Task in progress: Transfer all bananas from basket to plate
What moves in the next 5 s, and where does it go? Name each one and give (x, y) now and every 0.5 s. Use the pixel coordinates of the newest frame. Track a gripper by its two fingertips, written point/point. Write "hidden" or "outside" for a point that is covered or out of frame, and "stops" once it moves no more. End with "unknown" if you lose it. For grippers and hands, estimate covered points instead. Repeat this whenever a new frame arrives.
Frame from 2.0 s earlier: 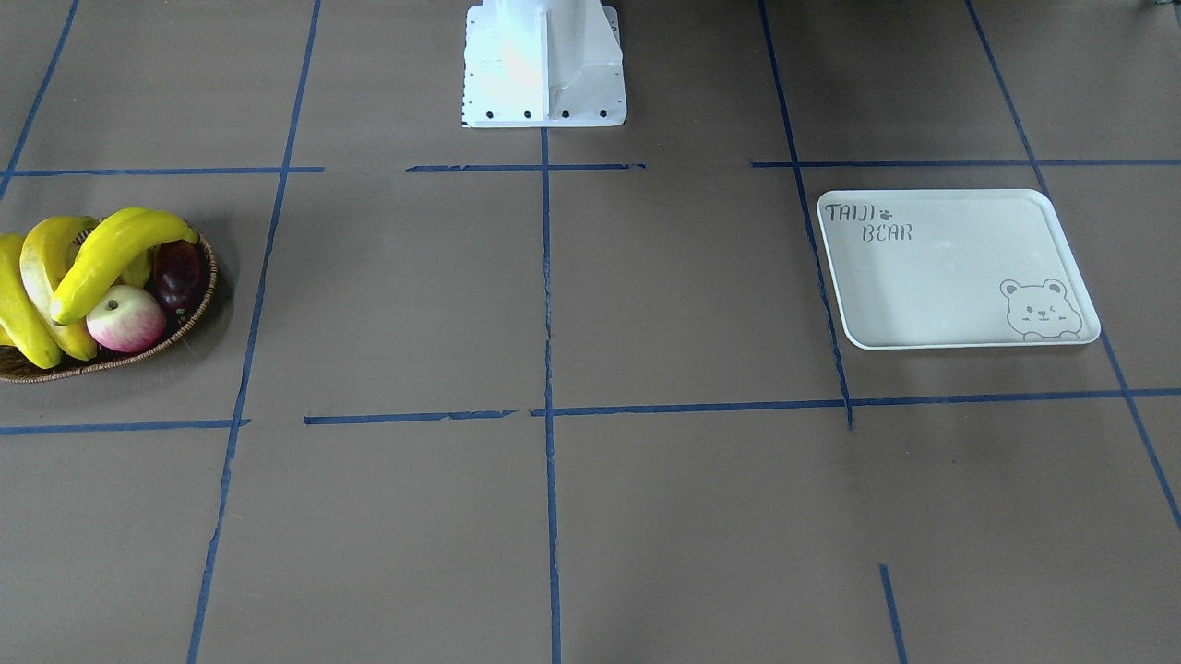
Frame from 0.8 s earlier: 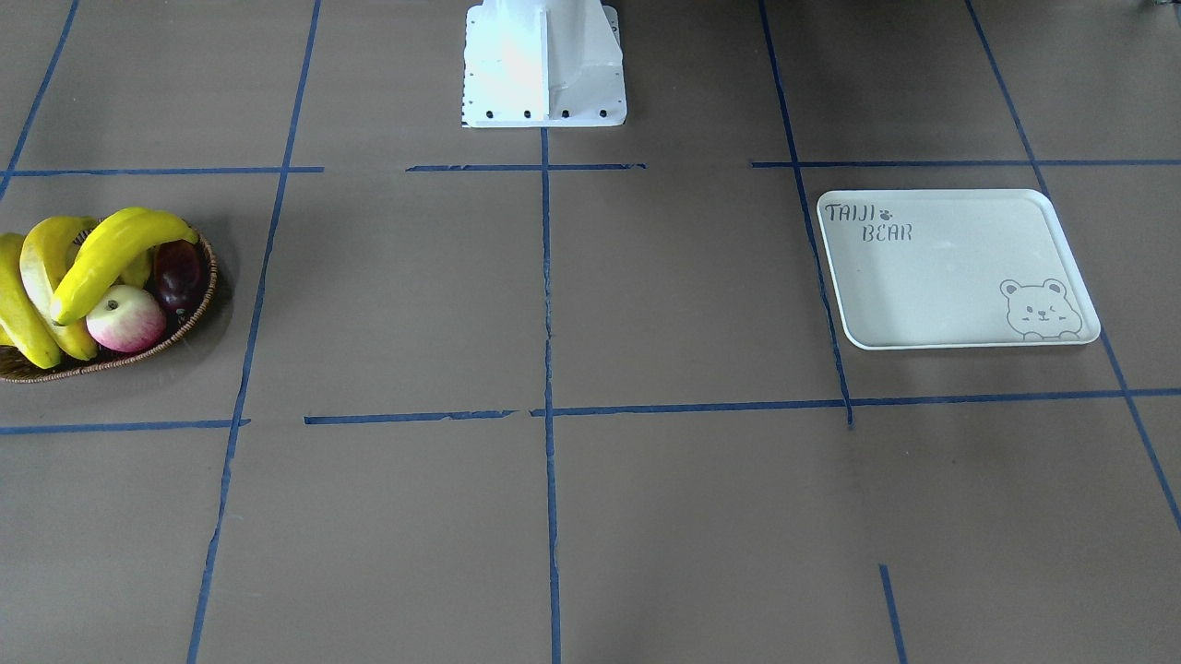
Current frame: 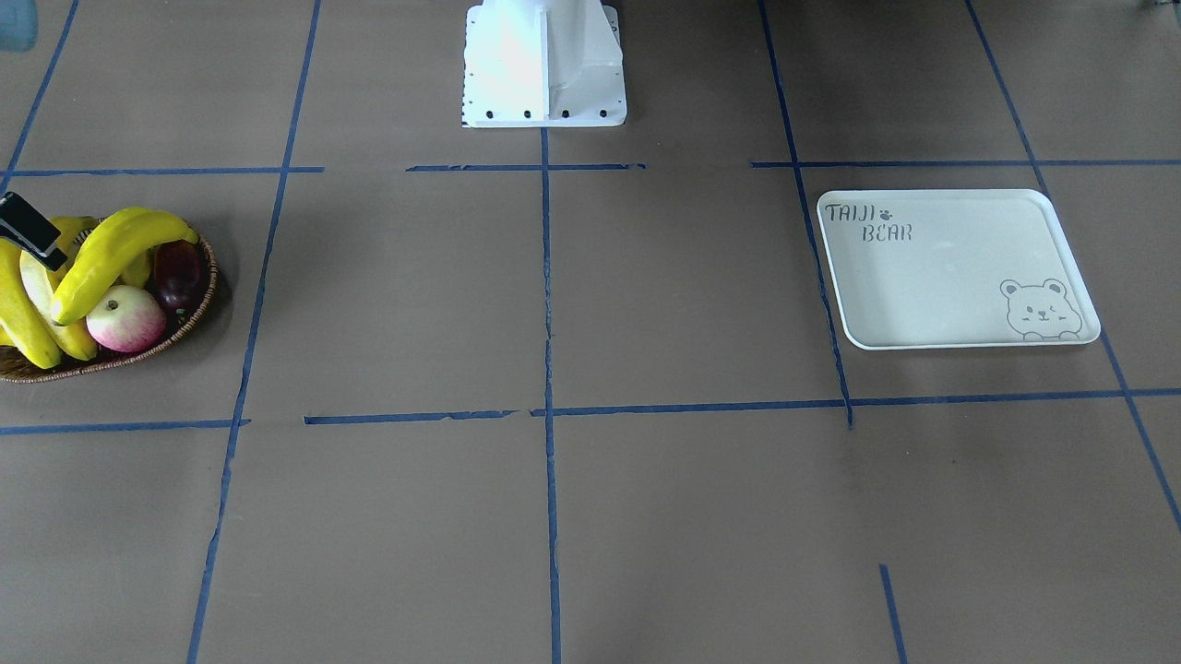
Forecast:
yellow banana: (113, 251) (113, 251) (113, 251) (113, 251) (113, 251) (134, 250) (179, 247) (237, 246) (344, 249) (451, 253) (513, 255)
robot's left gripper: outside outside outside outside outside outside outside outside (1169, 272)/(1103, 246) (995, 282)/(935, 244) (833, 261)/(781, 212)
robot's right gripper: (61, 264)/outside (111, 271)/(53, 246) (120, 276)/(63, 252) (118, 283)/(64, 260) (116, 288)/(72, 269) (117, 273)/(87, 262) (157, 267)/(126, 259) (249, 279)/(217, 277) (363, 274)/(330, 276) (462, 280)/(432, 284) (529, 286)/(501, 291)

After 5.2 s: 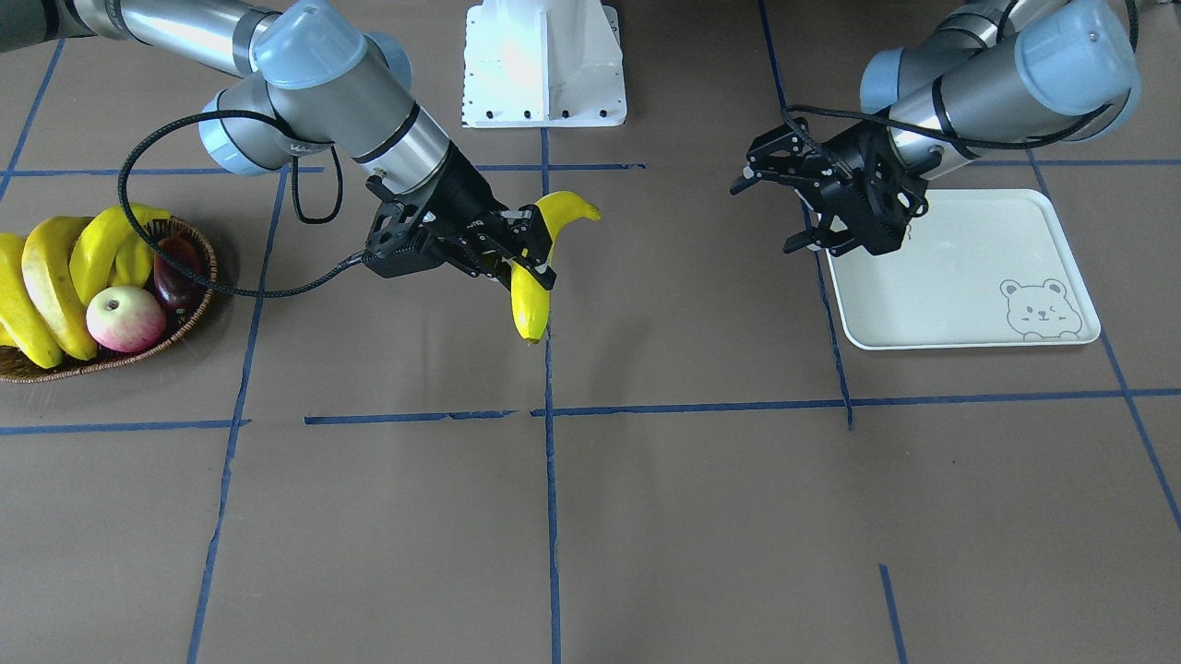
yellow banana: (541, 256) (560, 243) (580, 230) (599, 217) (602, 214) (610, 220) (630, 230) (780, 284) (894, 298) (989, 292) (1032, 283)
robot's left gripper: (785, 247)/(736, 193) (690, 214)/(645, 155) (635, 203)/(591, 142) (629, 201)/(585, 141) (612, 191)/(588, 157) (612, 188)/(591, 160) (626, 196)/(605, 171) (755, 253)/(732, 237) (888, 277)/(865, 268) (990, 272)/(962, 265) (1027, 246)/(999, 240)
robot's right gripper: (550, 285)/(522, 290) (572, 275)/(544, 280) (601, 254)/(573, 259) (612, 245)/(584, 250) (613, 244)/(585, 249) (617, 243)/(581, 250) (619, 243)/(559, 254) (586, 273)/(524, 276) (522, 274)/(451, 273) (470, 265)/(395, 266) (466, 265)/(392, 266)

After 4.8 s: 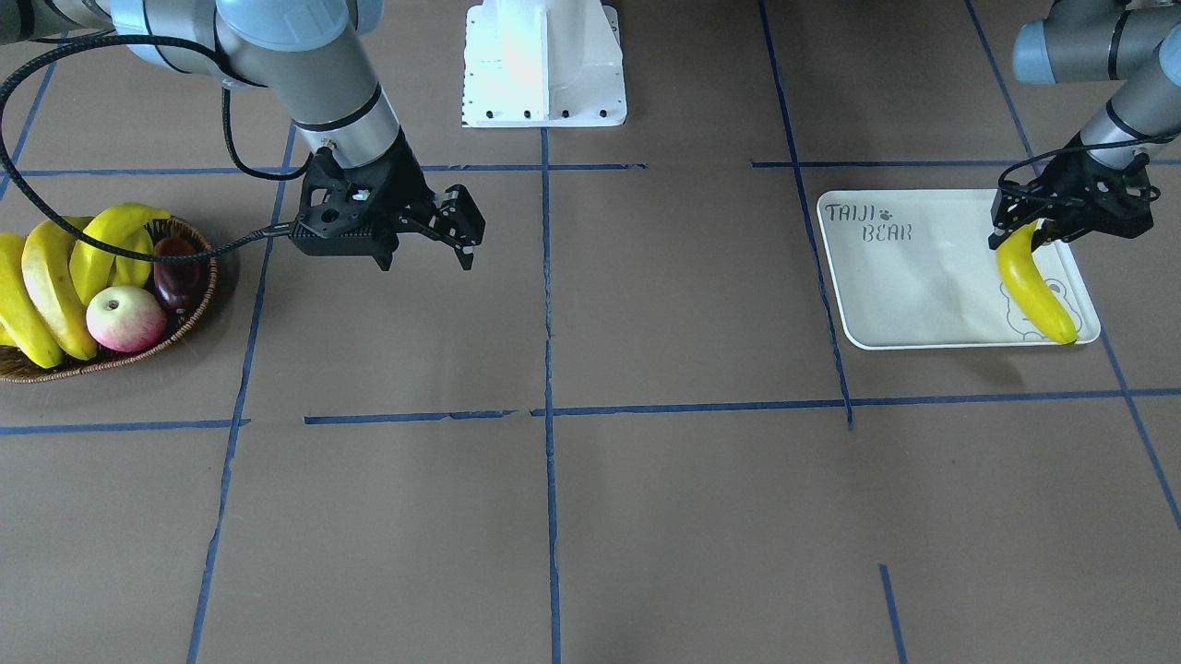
robot's left gripper: (1020, 252)/(992, 246) (1033, 243)/(1005, 237) (1036, 246)/(1008, 239) (1034, 246)/(1006, 238) (1053, 246)/(1001, 233) (1078, 251)/(1018, 237) (1058, 253)/(994, 242) (1049, 254)/(985, 244) stops
robot's right gripper: (466, 265)/(392, 266) (467, 264)/(392, 265) (467, 262)/(393, 264) (469, 262)/(394, 264) (460, 267)/(385, 268) (367, 274)/(288, 281) (212, 262)/(131, 280) (140, 241)/(59, 249) (94, 224)/(24, 208) (86, 233)/(13, 228) (94, 235)/(22, 228)

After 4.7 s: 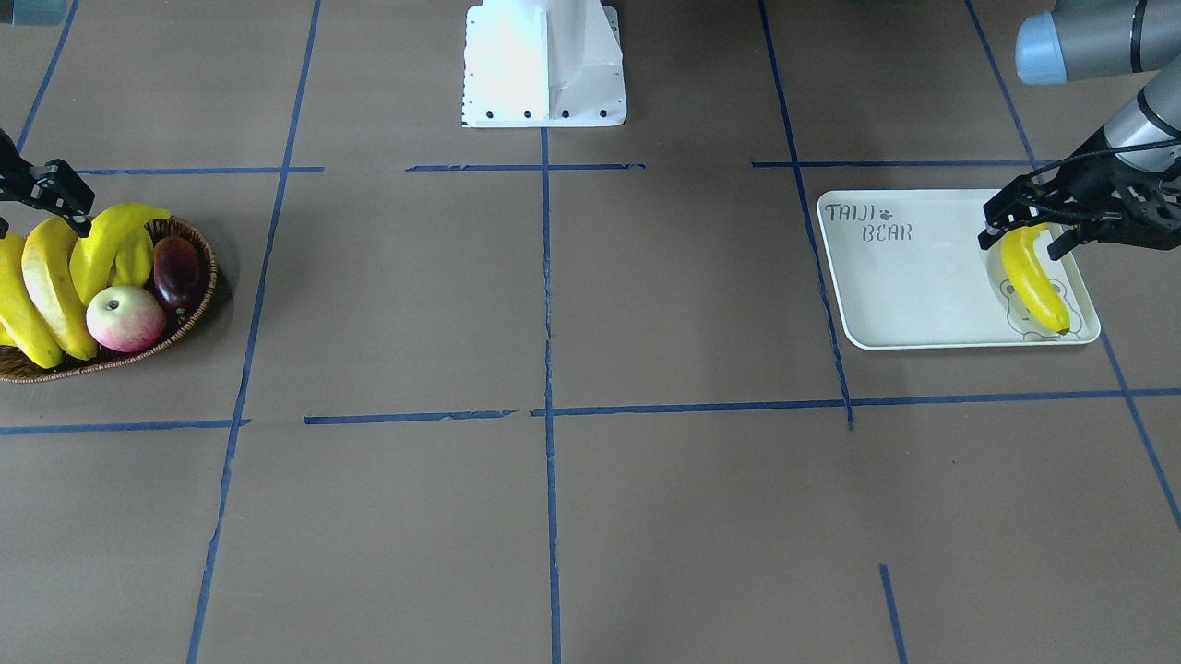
long yellow banana: (105, 251) (105, 251) (105, 251) (105, 251) (105, 251) (106, 252) (107, 256) (123, 264) (144, 274) (192, 280) (324, 269)
robot's left gripper: (1047, 256)/(983, 246) (1046, 256)/(982, 246) (1046, 256)/(981, 245) (1045, 256)/(981, 245) (1046, 256)/(982, 245) (1046, 256)/(982, 245) (1046, 256)/(982, 246) (1045, 258)/(981, 248) (1044, 260)/(980, 250) (1031, 266)/(967, 256) (970, 269)/(913, 268)
robot's right gripper: (86, 232)/(11, 232) (101, 238)/(36, 224) (123, 236)/(77, 211) (129, 227)/(85, 203) (140, 231)/(97, 209) (137, 233)/(111, 220) (143, 229)/(121, 219) (139, 216)/(116, 207) (133, 215)/(110, 207) (229, 237)/(204, 237) (392, 231)/(367, 236)

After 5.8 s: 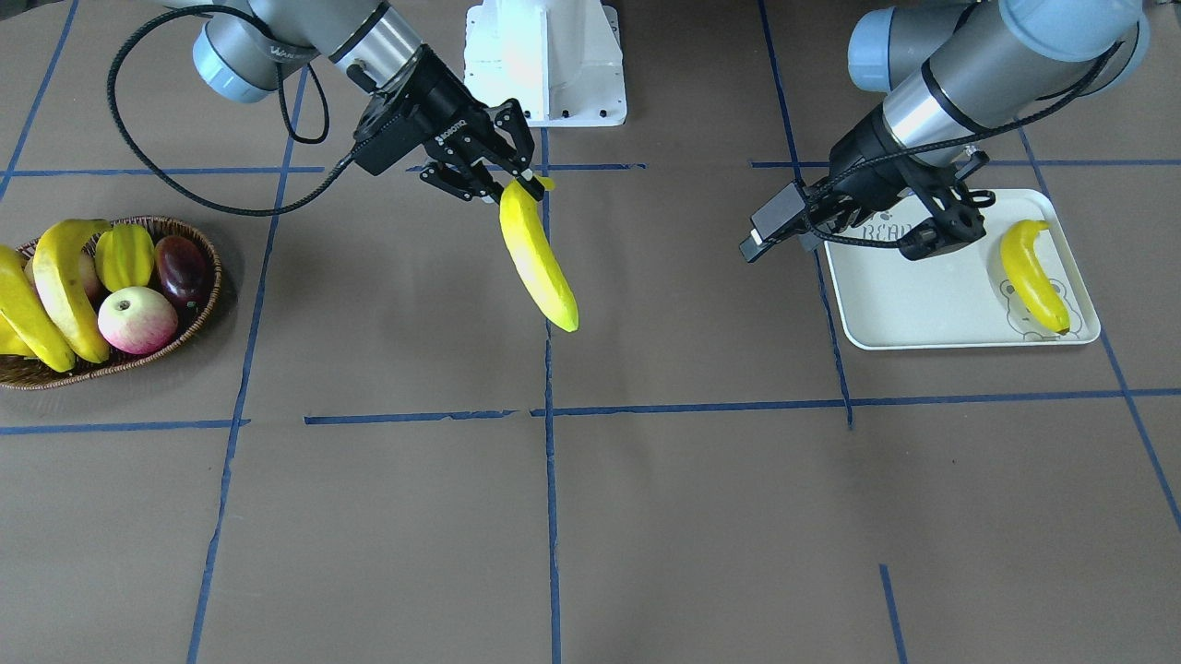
long yellow banana: (535, 253) (579, 225) (597, 228) (609, 234) (612, 234) (614, 234) (614, 234) (647, 244) (690, 256) (732, 269) (816, 269)
robot's left gripper: (800, 247)/(746, 256) (768, 247)/(717, 264) (737, 250)/(686, 271) (713, 252)/(664, 275) (679, 252)/(629, 276) (649, 257)/(598, 281) (630, 263)/(597, 278) (623, 266)/(601, 275) (631, 269)/(609, 278) (713, 295)/(692, 305) (842, 309)/(821, 318)
robot's right gripper: (543, 197)/(520, 211) (589, 172)/(566, 187) (607, 177)/(585, 192) (615, 183)/(592, 198) (618, 182)/(595, 196) (619, 181)/(596, 195) (619, 181)/(597, 195) (621, 179)/(596, 195) (629, 168)/(578, 200) (598, 206)/(533, 229) (508, 262)/(436, 270)

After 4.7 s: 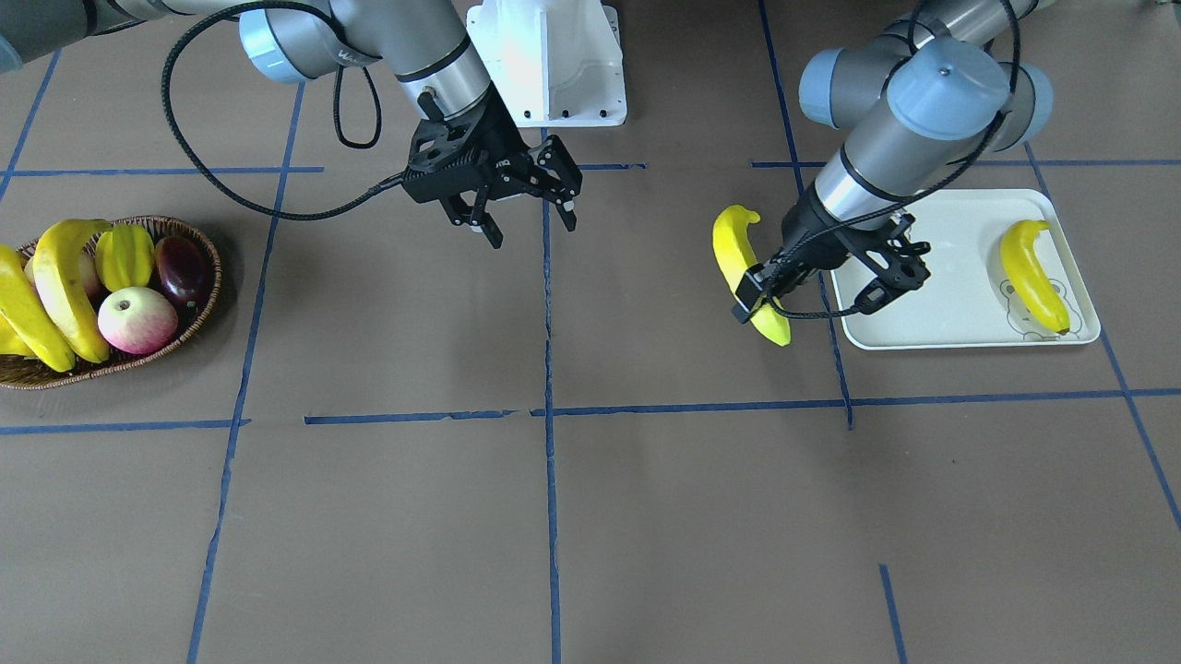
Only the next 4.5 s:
long yellow banana: (745, 273) (850, 266) (936, 262) (979, 264) (989, 273) (995, 282) stops
robot's left gripper: (755, 305)/(734, 316) (879, 304)/(857, 312) (958, 289)/(937, 299) (998, 289)/(980, 303) (1007, 304)/(988, 316) (1035, 307)/(1009, 318) (1091, 292)/(1039, 310) (1089, 280)/(1030, 287) (1061, 276)/(1001, 277) (1051, 275)/(991, 276)
robot's right gripper: (572, 227)/(505, 244) (473, 274)/(399, 281) (419, 279)/(342, 289) (418, 272)/(341, 283) (417, 269)/(340, 280) (418, 268)/(340, 279) (406, 272)/(327, 283) (301, 266)/(216, 282) (146, 235)/(56, 253) (99, 225)/(16, 233)

